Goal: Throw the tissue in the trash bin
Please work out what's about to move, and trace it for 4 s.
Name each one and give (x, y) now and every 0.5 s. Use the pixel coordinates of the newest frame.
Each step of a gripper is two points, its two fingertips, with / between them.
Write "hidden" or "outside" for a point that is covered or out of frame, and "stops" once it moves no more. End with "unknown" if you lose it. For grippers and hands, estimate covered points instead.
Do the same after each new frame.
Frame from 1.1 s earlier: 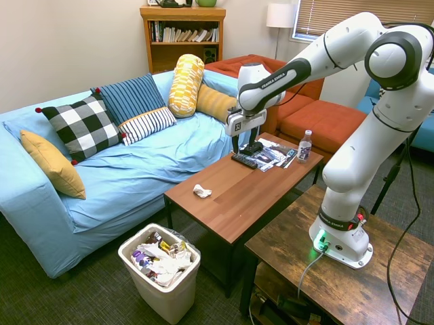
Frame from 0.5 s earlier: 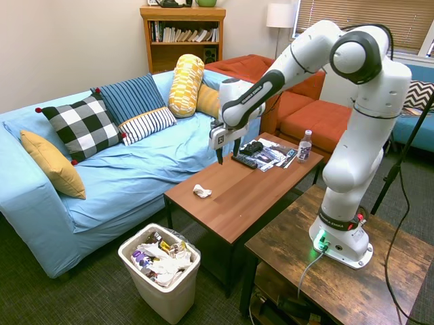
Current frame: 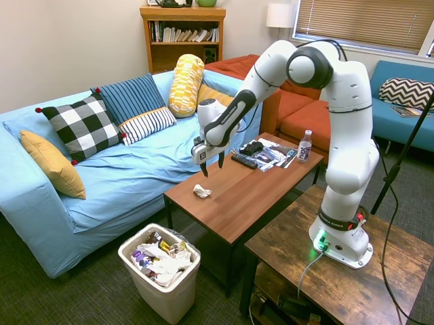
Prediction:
crumpled white tissue: (202, 192) (202, 192) (202, 192) (202, 191) (202, 191) (180, 207) (167, 237) (159, 243) (157, 248)
robot gripper: (206, 177)/(220, 168) (197, 191)/(211, 182) (196, 197)/(210, 188) (196, 195)/(205, 190) (198, 195)/(201, 192) (175, 210)/(178, 208) (162, 239)/(166, 236) (153, 243)/(158, 239) (150, 242)/(159, 235)

